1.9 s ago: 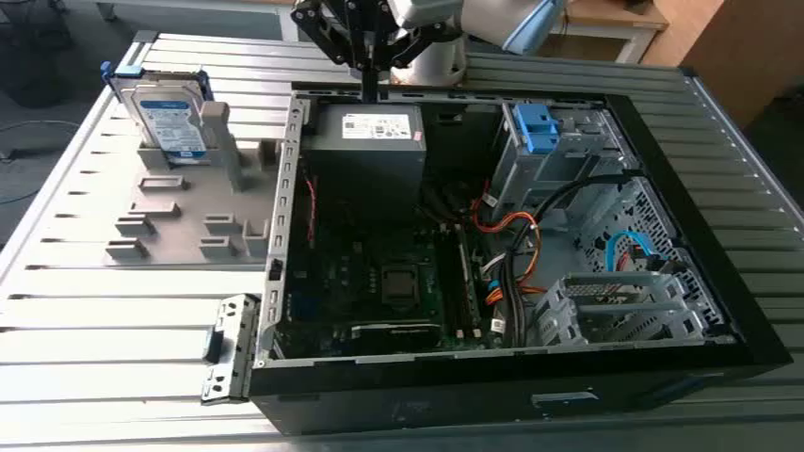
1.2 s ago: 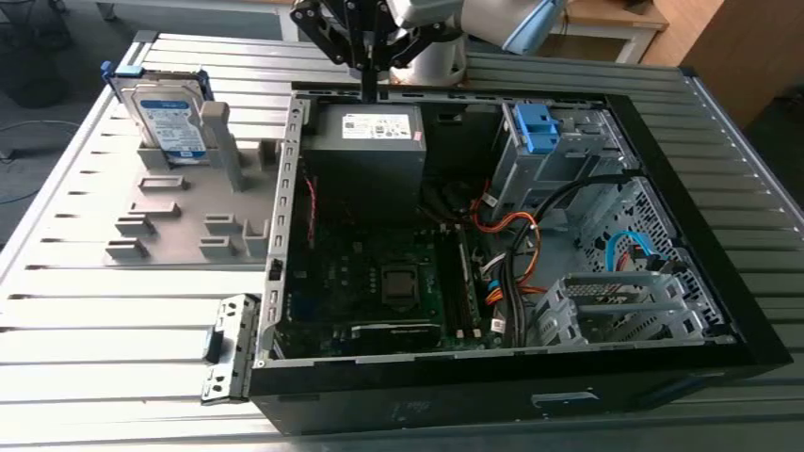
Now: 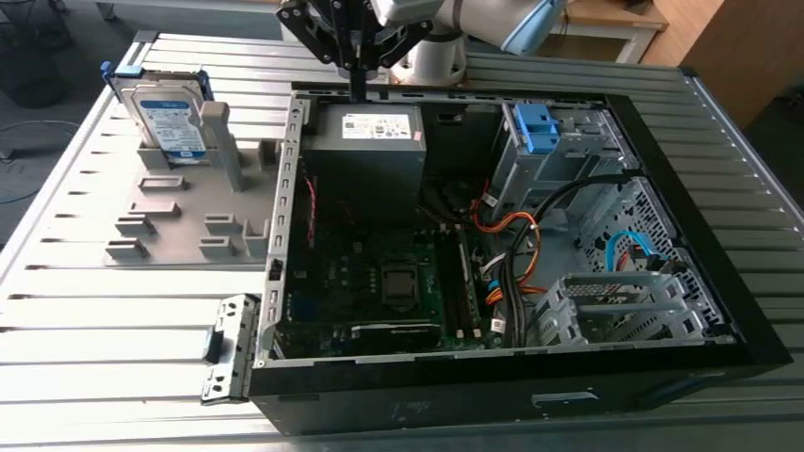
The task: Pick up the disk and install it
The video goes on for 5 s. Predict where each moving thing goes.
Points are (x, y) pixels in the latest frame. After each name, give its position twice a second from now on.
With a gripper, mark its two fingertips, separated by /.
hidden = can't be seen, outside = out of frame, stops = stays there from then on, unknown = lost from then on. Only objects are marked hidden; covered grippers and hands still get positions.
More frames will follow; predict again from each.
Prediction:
gripper: (359, 96)/(359, 96) (355, 95)/(355, 95) (351, 95)/(350, 95) (348, 95)/(347, 95) (344, 95)/(343, 95) (339, 95)/(339, 95) (334, 95)/(334, 95) (330, 94)/(329, 94) (326, 94)/(325, 94) (322, 94)/(321, 94) (317, 94)/(316, 94)

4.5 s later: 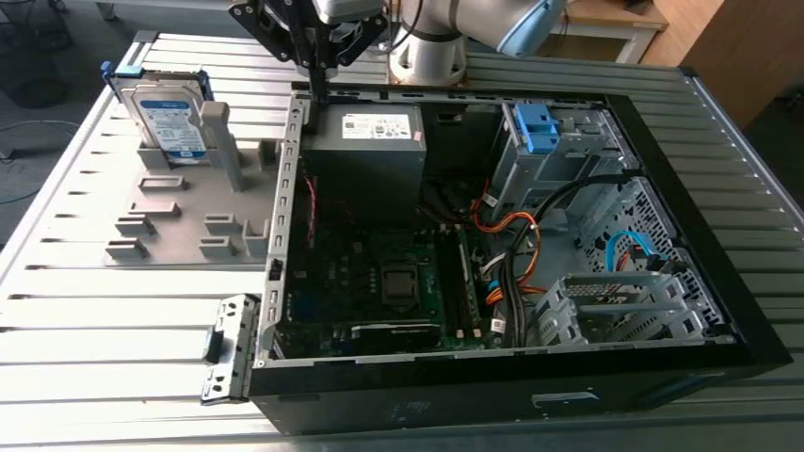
gripper: (322, 94)/(321, 94) (317, 94)/(316, 94) (312, 94)/(312, 94) (308, 94)/(307, 94) (303, 93)/(302, 93) (299, 93)/(298, 93) (295, 93)/(295, 93) (292, 93)/(291, 93) (288, 93)/(288, 93) (285, 93)/(284, 93) (281, 93)/(281, 92)

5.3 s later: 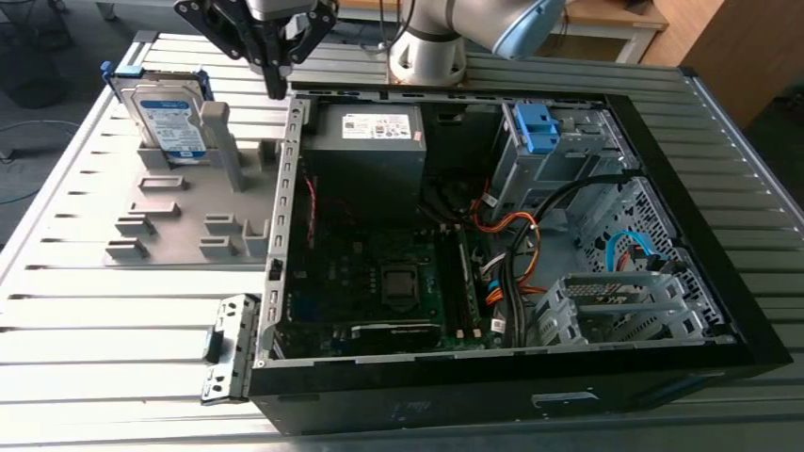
gripper: (279, 92)/(278, 92) (275, 92)/(275, 92) (271, 92)/(271, 92) (268, 92)/(267, 92) (263, 92)/(263, 92) (260, 92)/(259, 92) (256, 92)/(256, 92) (253, 91)/(252, 91) (249, 91)/(248, 91) (246, 91)/(245, 91) (242, 91)/(241, 91)

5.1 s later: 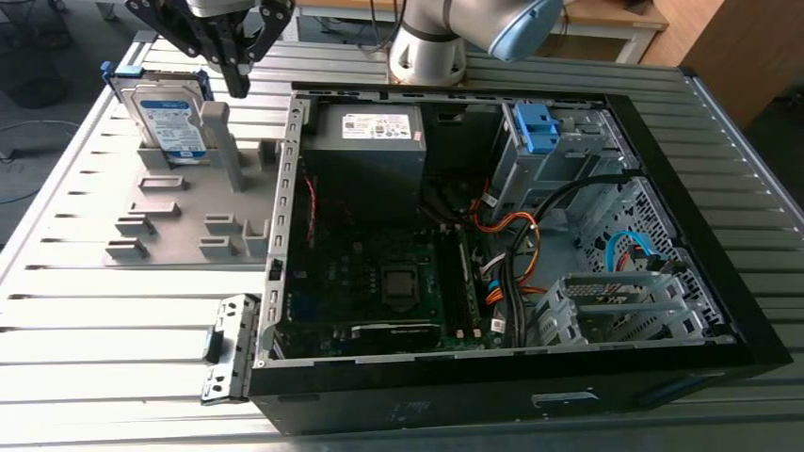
gripper: (241, 91)/(241, 91) (237, 91)/(237, 91) (234, 91)/(234, 91) (231, 91)/(230, 91) (227, 91)/(227, 91) (223, 90)/(222, 90) (218, 90)/(218, 90) (214, 90)/(214, 90) (211, 90)/(210, 90) stops

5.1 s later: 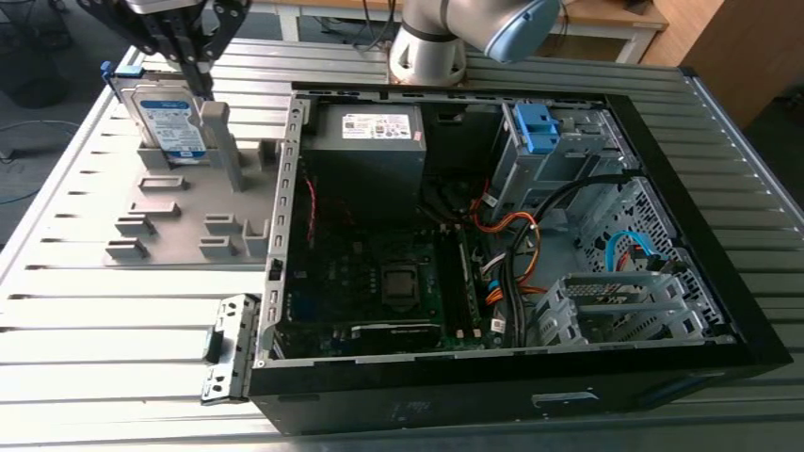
gripper: (204, 90)/(204, 90) (201, 90)/(201, 90) (198, 90)/(197, 90) (195, 89)/(194, 89) (192, 89)/(191, 89) (188, 89)/(187, 89) (184, 89)/(184, 89) (181, 89)/(180, 89) (178, 89)/(177, 89) stops

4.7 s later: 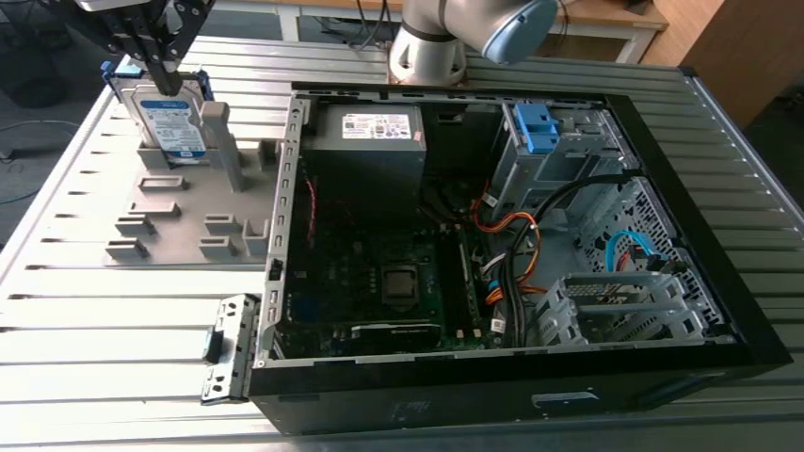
gripper: (173, 89)/(173, 89) (170, 89)/(170, 89) (167, 89)/(166, 89) (164, 89)/(163, 89) (161, 89)/(160, 89) (158, 89)/(158, 89) (156, 89)/(156, 89) (154, 89)/(153, 89) stops

